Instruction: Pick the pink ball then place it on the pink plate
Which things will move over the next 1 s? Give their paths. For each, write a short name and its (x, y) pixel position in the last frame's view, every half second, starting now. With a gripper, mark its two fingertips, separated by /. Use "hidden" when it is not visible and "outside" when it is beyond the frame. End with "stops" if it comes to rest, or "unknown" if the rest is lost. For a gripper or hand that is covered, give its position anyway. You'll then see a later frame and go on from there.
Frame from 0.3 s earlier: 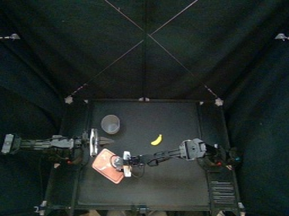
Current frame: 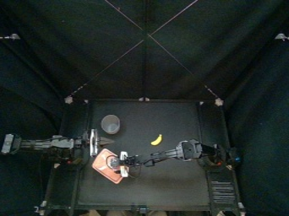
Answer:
right gripper: (113, 170)/(112, 162) (115, 169)/(114, 158) (132, 167)/(131, 154)

